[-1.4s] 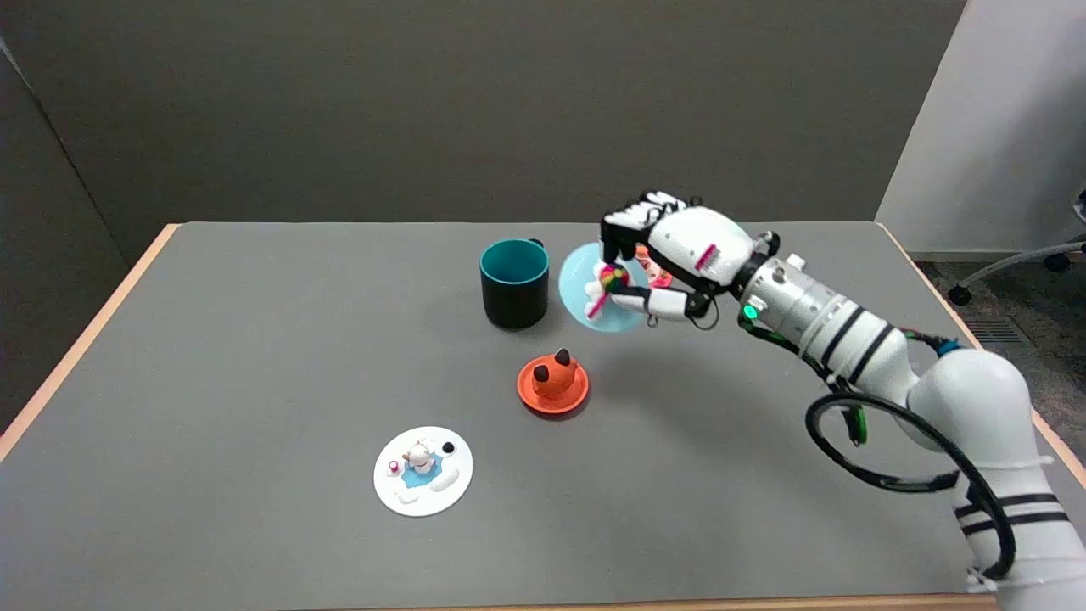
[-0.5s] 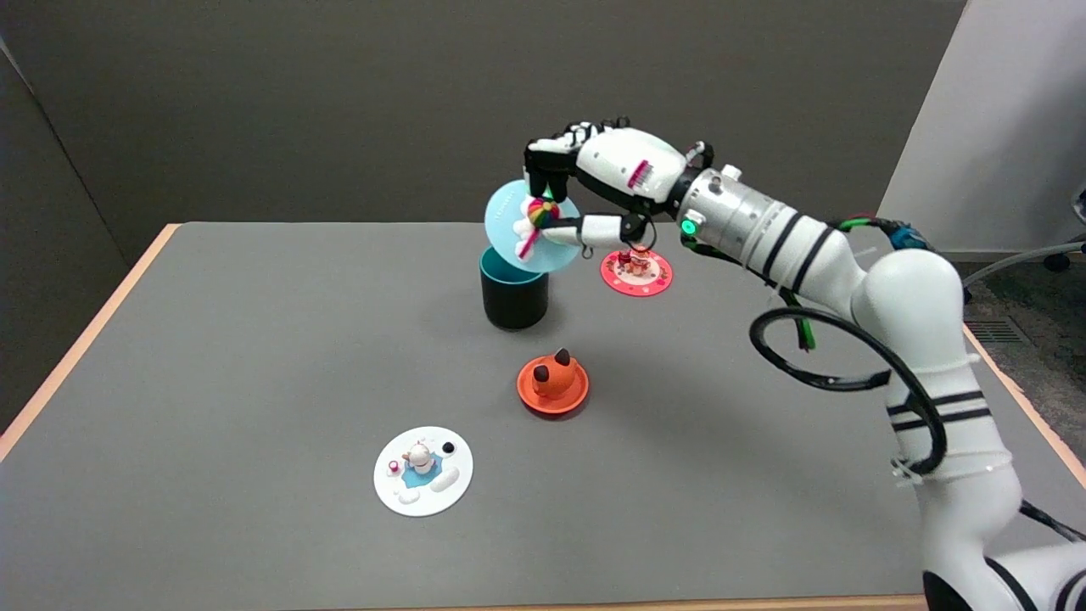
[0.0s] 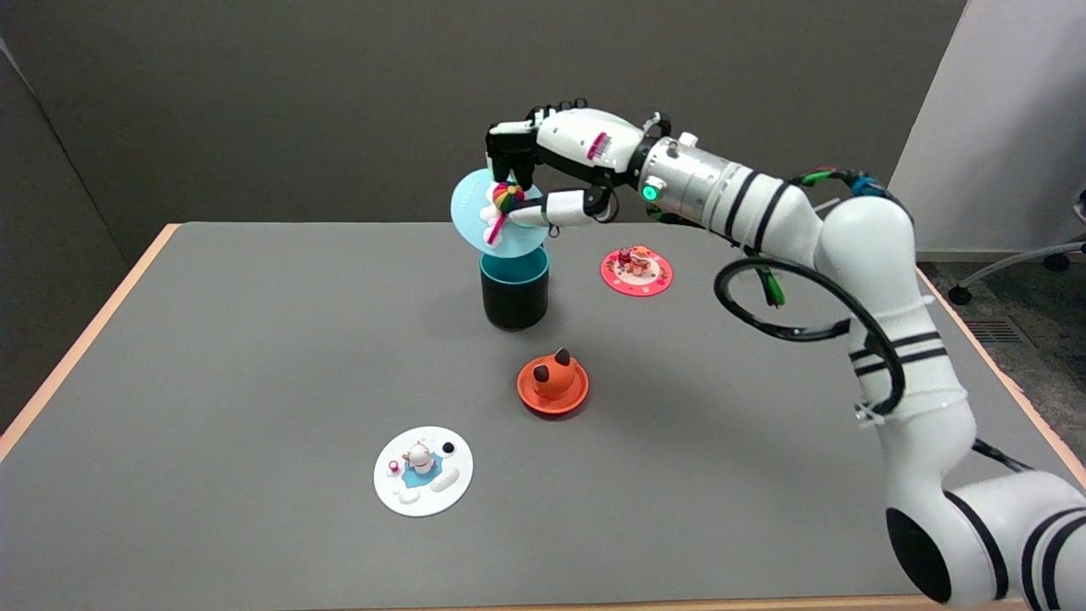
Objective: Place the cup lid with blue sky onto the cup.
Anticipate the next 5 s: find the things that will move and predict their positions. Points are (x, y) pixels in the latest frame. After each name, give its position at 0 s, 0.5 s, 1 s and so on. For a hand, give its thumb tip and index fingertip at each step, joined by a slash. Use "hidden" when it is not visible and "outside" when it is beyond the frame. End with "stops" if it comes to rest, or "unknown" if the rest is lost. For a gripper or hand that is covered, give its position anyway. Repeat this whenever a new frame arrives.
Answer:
light blue lid with rainbow knob: (499, 212) (505, 223) (510, 233) (514, 243) (516, 251) stops
white five-fingered robot hand: (509, 212)/(501, 182) (514, 221)/(503, 192) (519, 229)/(506, 203) (522, 237)/(508, 212) (524, 244)/(510, 222) stops

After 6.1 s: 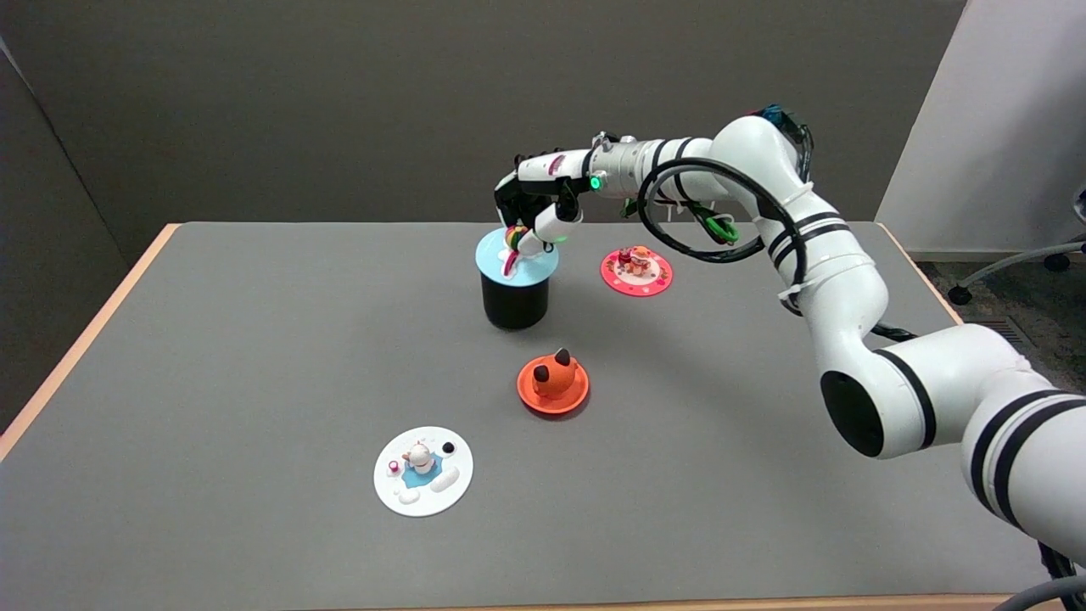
white five-fingered robot hand: (523, 246)/(509, 224) (522, 248)/(508, 226) (521, 250)/(508, 228) (524, 251)/(509, 230) (529, 249)/(507, 236) (536, 249)/(507, 238) (538, 243)/(504, 227) (528, 199)/(494, 178) (519, 163)/(484, 131) (561, 150)/(529, 113) (612, 147)/(585, 106)

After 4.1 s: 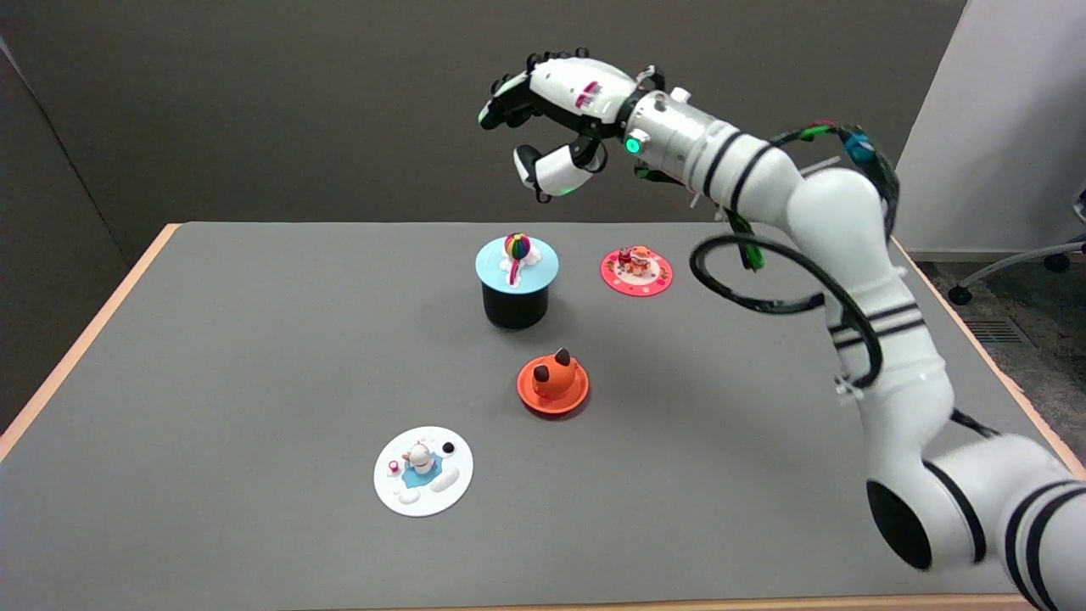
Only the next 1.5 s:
white five-fingered robot hand: (518, 156)/(482, 122) (572, 149)/(540, 111) (620, 151)/(594, 108) (658, 167)/(641, 119)

